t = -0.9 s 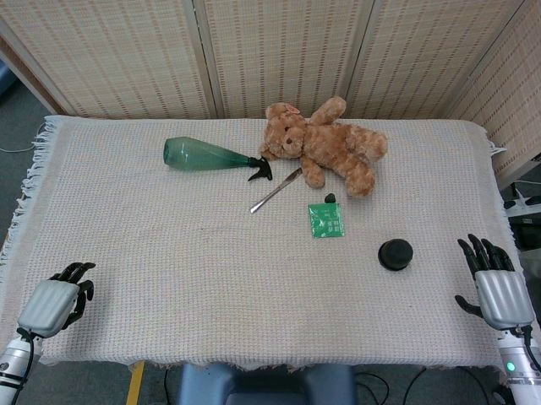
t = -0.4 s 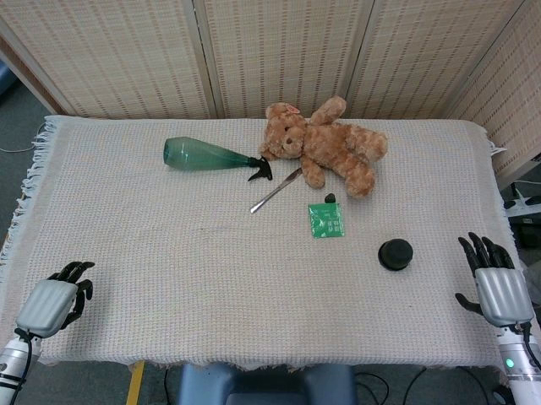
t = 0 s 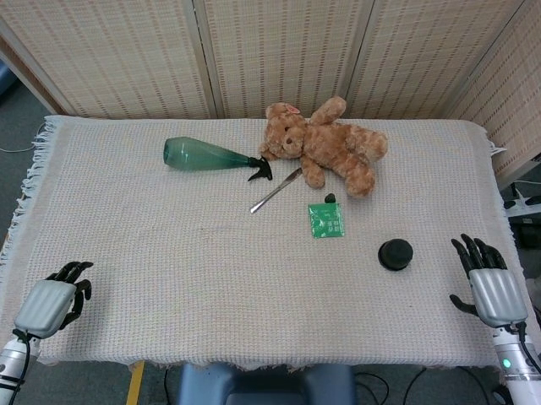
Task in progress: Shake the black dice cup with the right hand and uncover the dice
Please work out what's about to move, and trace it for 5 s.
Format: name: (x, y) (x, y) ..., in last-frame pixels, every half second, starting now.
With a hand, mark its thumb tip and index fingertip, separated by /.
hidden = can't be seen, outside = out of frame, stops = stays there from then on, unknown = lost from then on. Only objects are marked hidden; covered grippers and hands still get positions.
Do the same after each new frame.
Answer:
black dice cup cover: (396, 254) (396, 254) (396, 254) (396, 254) (397, 254) (400, 254) (393, 251) (394, 258) (418, 255) (388, 251) (389, 262)
black dice cup base: (394, 256) (394, 256) (394, 256) (394, 256) (395, 256) (399, 255) (391, 252) (392, 259) (416, 256) (385, 252) (387, 263)
right robot hand: (450, 295)/(451, 240) (430, 284)/(428, 229) (405, 276)/(401, 225) (393, 273)/(387, 225) (394, 272)/(390, 231) (398, 271)/(397, 235) (391, 269)/(389, 233) (392, 276)/(388, 239) (416, 273)/(415, 236) (385, 269)/(381, 233) (388, 280)/(384, 244)

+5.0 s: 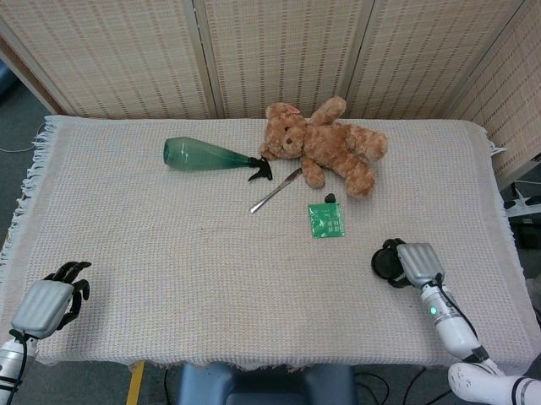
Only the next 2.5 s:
black dice cup cover: (389, 262) (383, 258) (386, 254) (387, 256) (387, 257) (409, 271)
right robot hand: (388, 280)/(384, 244) (382, 275)/(379, 239) (392, 272)/(385, 228) (393, 272)/(388, 235) (394, 272)/(389, 238) (415, 285)/(410, 251)

